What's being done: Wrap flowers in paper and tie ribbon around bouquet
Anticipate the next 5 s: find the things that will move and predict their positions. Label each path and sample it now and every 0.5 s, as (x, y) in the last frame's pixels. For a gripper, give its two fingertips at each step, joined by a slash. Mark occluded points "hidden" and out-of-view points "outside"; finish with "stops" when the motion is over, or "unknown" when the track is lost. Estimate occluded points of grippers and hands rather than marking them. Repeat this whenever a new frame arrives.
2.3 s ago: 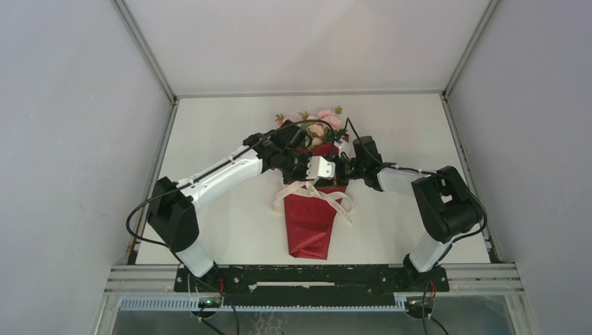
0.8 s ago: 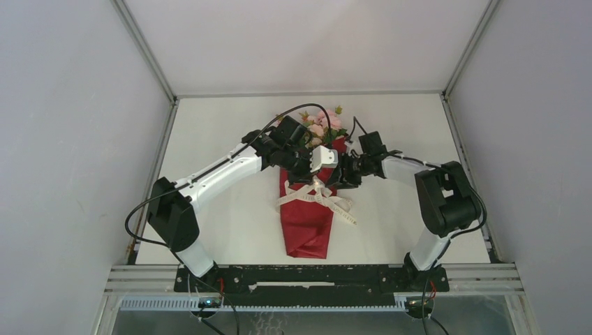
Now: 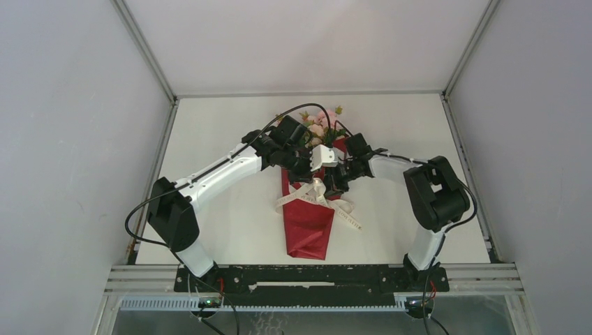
robot's left gripper: (312, 181)/(312, 181) (312, 178)/(312, 178) (314, 175)/(314, 175) (312, 171)/(312, 171) (313, 170)/(313, 170) (313, 170)/(313, 170) (314, 171)/(314, 171) (309, 170)/(312, 179) (292, 168)/(294, 181) (303, 168)/(305, 176) (301, 177)/(302, 179)
robot's right gripper: (316, 198)/(317, 198) (314, 205)/(317, 206) (334, 176)/(350, 182) (331, 174)/(344, 167) (327, 181)/(345, 170) (324, 204)/(336, 199) (311, 197)/(324, 192) (320, 194)/(320, 194) (321, 197)/(321, 197) stops

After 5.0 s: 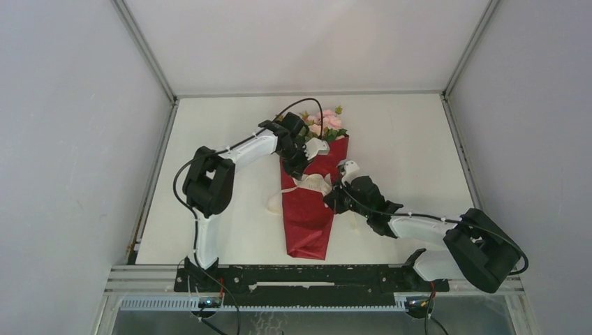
pink flower bouquet in red paper: (312, 178) (310, 174) (309, 170) stops
cream ribbon: (313, 190) (307, 189) (302, 188) (295, 188) (279, 187) (265, 186) (268, 185) (265, 185) stops
robot's left gripper: (300, 179)/(301, 179) (273, 155)/(273, 155) (231, 171)/(231, 171) (193, 181)/(193, 181) (255, 141)/(264, 157) (314, 162)/(311, 185) (316, 172)/(316, 172) (311, 170)/(311, 170) stops
robot's right gripper: (324, 198)/(324, 198) (352, 188)/(352, 188) (386, 192)/(386, 192) (398, 193)/(398, 193) (320, 159)/(320, 159) (308, 170)/(308, 170) (317, 175)/(321, 169) (312, 189)/(318, 184) (296, 186)/(301, 177) (293, 177)/(298, 171) (297, 166)/(297, 166)

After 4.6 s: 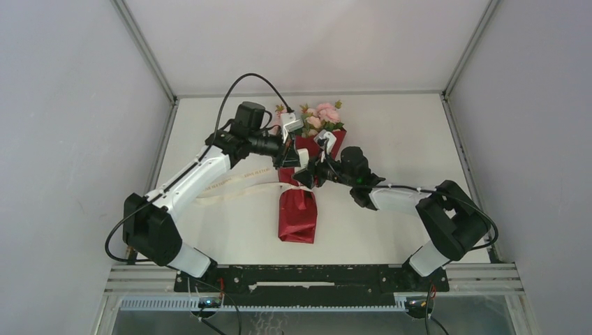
cream ribbon: (262, 183) (263, 184) (264, 184) (267, 185) (273, 186) (273, 188) (271, 189) (274, 187) (289, 177) (289, 174) (295, 179)
robot's left gripper: (307, 165)/(307, 165) (302, 165)/(305, 176) (254, 174)/(260, 191) (272, 181)/(276, 196) (274, 194)/(274, 194) (262, 192)/(262, 192) (252, 192)/(252, 192) (268, 179)/(271, 187) (314, 208)/(312, 219) (314, 222)/(311, 229) (312, 217)/(306, 229)
robot's right gripper: (293, 174)/(299, 168) (297, 167)/(297, 167) (296, 171)/(296, 171) (300, 172)/(300, 172) (312, 168)/(312, 168) (359, 188)/(359, 188) (367, 193)/(367, 193) (330, 182)/(330, 182) (307, 151)/(307, 151) (303, 157)/(303, 157) (310, 158)/(310, 158)

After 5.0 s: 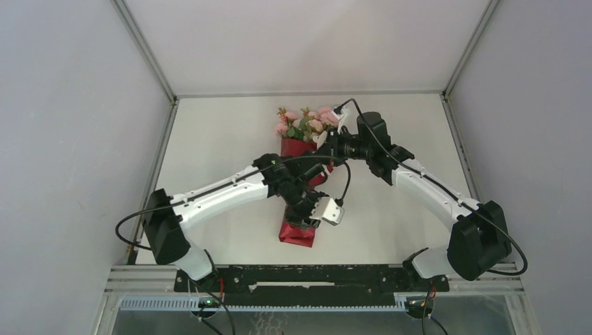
cream ribbon: (295, 179) (287, 184) (283, 187) (297, 181) (298, 189) (297, 192) (297, 192) (300, 192) (301, 192) (306, 189) (301, 193)
robot's left gripper: (312, 217)/(306, 229) (296, 164)/(300, 182) (318, 182)/(319, 184) (315, 187)/(315, 187) (313, 184)/(313, 184) (312, 185)/(312, 185) (311, 186)/(311, 186) (301, 184)/(304, 193) (279, 177)/(281, 195) (282, 191)/(282, 191) (280, 193)/(280, 193)
robot's right gripper: (310, 158)/(310, 158) (310, 159)/(310, 159) (312, 160)/(312, 160) (371, 151)/(371, 151) (362, 163)/(382, 165) (321, 181)/(332, 172) (310, 169)/(313, 167) (313, 162)/(313, 162) (316, 162)/(316, 162) (323, 157)/(323, 157) (353, 162)/(353, 162)

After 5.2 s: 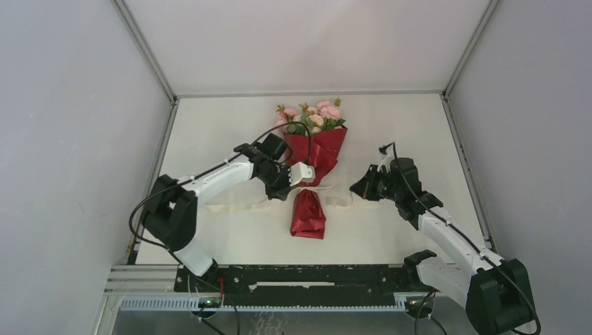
pink flower bouquet in red paper: (312, 164) (314, 176) stops
cream ribbon: (297, 196) (280, 203) (279, 206) (278, 206) (283, 206) (290, 206) (298, 206) (300, 205) stops
robot's left gripper: (285, 199)/(285, 199) (298, 198)/(298, 198) (311, 198)/(311, 198) (315, 197)/(315, 197) (316, 197)/(316, 197) (284, 181)/(287, 192) (285, 191)/(289, 213) (312, 193)/(318, 207) (322, 195)/(324, 200) stops
robot's right gripper: (351, 187)/(351, 187) (338, 191)/(347, 189) (308, 219)/(313, 214) (305, 206)/(313, 201) (306, 201)/(306, 201) (311, 196)/(311, 196) (317, 197)/(317, 197) (320, 195)/(320, 195) (317, 190)/(317, 190) (323, 191)/(329, 190) (352, 207)/(370, 213)

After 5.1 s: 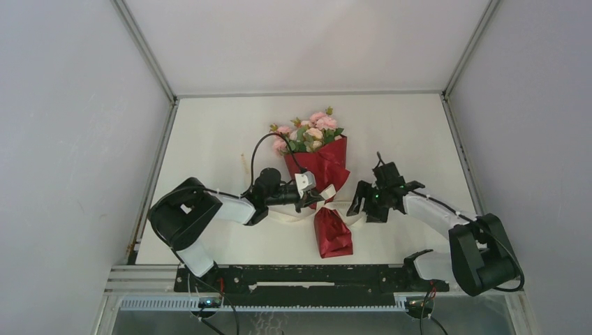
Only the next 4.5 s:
robot's left gripper: (325, 197)/(325, 197) (325, 198)/(325, 198) (323, 201)/(323, 201) (324, 202)/(324, 202) (323, 203)/(323, 203) (323, 203)/(323, 203) (324, 205)/(324, 205) (324, 205)/(324, 205) (324, 205)/(324, 206) (314, 194)/(312, 202)
robot's right gripper: (350, 214)/(365, 219) (342, 180)/(342, 180) (308, 182)/(313, 181) (318, 177)/(334, 173) (320, 204)/(332, 203) (323, 206)/(323, 206) (322, 215)/(330, 212) (322, 214)/(327, 212) (325, 208)/(325, 208) (329, 210)/(329, 210)

